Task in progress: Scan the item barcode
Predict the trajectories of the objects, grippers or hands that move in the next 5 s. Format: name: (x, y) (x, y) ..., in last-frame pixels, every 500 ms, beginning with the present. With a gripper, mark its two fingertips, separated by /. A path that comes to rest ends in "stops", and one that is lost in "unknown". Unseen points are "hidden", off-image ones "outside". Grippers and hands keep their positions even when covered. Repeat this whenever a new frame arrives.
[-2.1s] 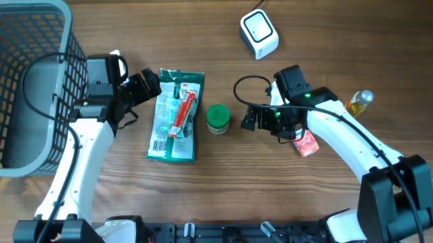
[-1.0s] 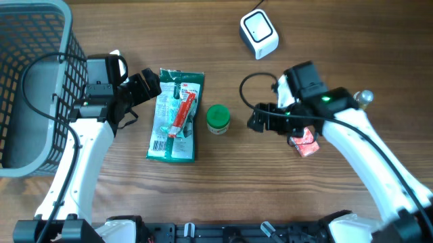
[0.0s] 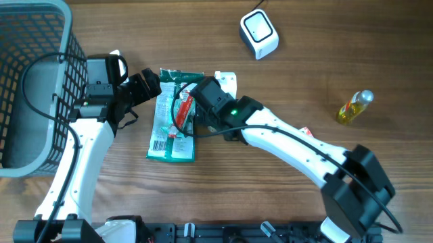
small jar with green lid: (218, 119) (224, 120) (241, 123) (242, 124) (242, 124) (243, 124) (245, 126) (248, 133) (251, 140) stops
robot's right gripper: (203, 108)/(235, 107) (208, 115)/(234, 113) (231, 116)/(254, 118) (227, 113)/(260, 114) (223, 112)/(255, 104) (226, 118)/(253, 100) (232, 125)/(251, 113) (236, 138)/(266, 136) (235, 132)/(268, 130) stops

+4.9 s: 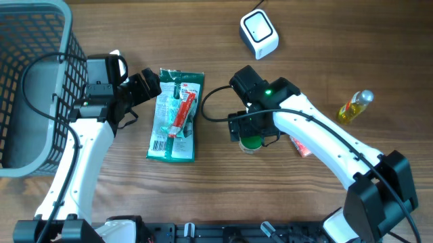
small jar with green lid: (251, 140) (251, 140) (251, 140) (251, 140) (251, 140) (251, 132) (252, 125) (252, 122) stops
robot's right gripper: (236, 134)/(268, 130) (237, 131)/(266, 127) (240, 140)/(268, 134) (238, 140)/(264, 133) (239, 139)/(263, 133) (240, 135)/(260, 131) (240, 121)/(261, 117) (240, 121)/(261, 116) (241, 121)/(261, 117) (234, 120)/(263, 115) (233, 115)/(263, 121)

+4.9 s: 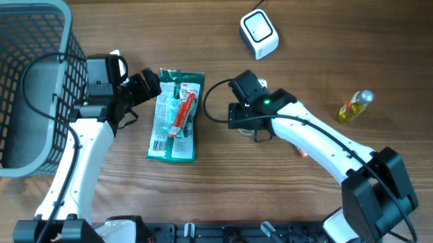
robot's right gripper: (234, 118)/(262, 118) (239, 112)/(259, 127) (241, 113)/(260, 121) (238, 116)/(259, 114) (237, 112)/(269, 117) (238, 97)/(267, 111) (244, 102)/(267, 124) (242, 103)/(265, 122) (244, 107)/(262, 119) (244, 113)/(265, 112) (239, 117)/(262, 121)

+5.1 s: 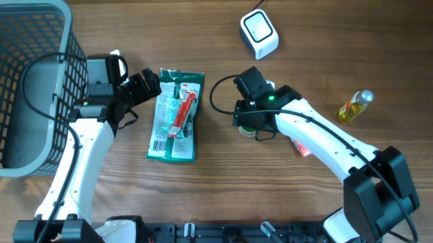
small jar with green lid: (249, 123) (249, 123) (249, 123) (249, 123) (250, 122) (250, 121) (250, 121) (249, 121) (249, 121) (251, 117) (253, 113)
robot's right gripper: (239, 117)/(262, 121) (237, 117)/(264, 122) (236, 115)/(264, 122) (239, 117)/(264, 126) (240, 118)/(261, 121) (238, 121)/(259, 114) (238, 118)/(271, 115) (235, 119)/(264, 119) (235, 120)/(261, 120) (239, 122)/(259, 121) (243, 88)/(265, 85)

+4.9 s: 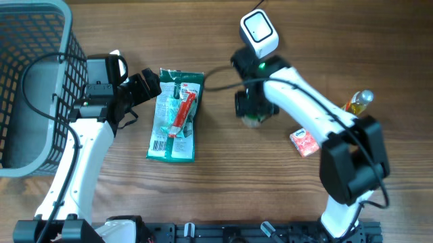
small jar with green lid: (253, 113) hidden hidden hidden (308, 86) (307, 99) (312, 102) (311, 112) (313, 113) (315, 113) hidden
robot's right gripper: (242, 110)/(264, 108) (260, 19)/(284, 14) outside outside (302, 57)/(325, 57) (295, 101)/(316, 103) (301, 100)/(324, 100) (300, 100)/(324, 100) (277, 102)/(288, 102) (281, 125)/(292, 126) (289, 143)/(301, 143)

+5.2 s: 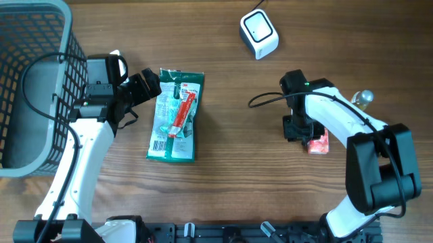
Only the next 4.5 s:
red stick sachet: (182, 115) (182, 115) (182, 115) (182, 115) (182, 115) (182, 115) (183, 119) (187, 115) (199, 111) (218, 127)
small teal packet: (179, 118) (179, 118) (179, 118) (179, 118) (179, 118) (178, 118) (178, 120) (189, 124) (209, 126) (209, 127)
robot's right gripper: (295, 139)/(307, 138) (218, 101)/(244, 105) (181, 107)/(194, 109) (173, 128)/(185, 131) (170, 124)/(182, 129) (171, 128)/(180, 132) (179, 136)/(179, 136) (190, 122)/(190, 122) (202, 130)/(202, 130) (223, 147)/(224, 147)

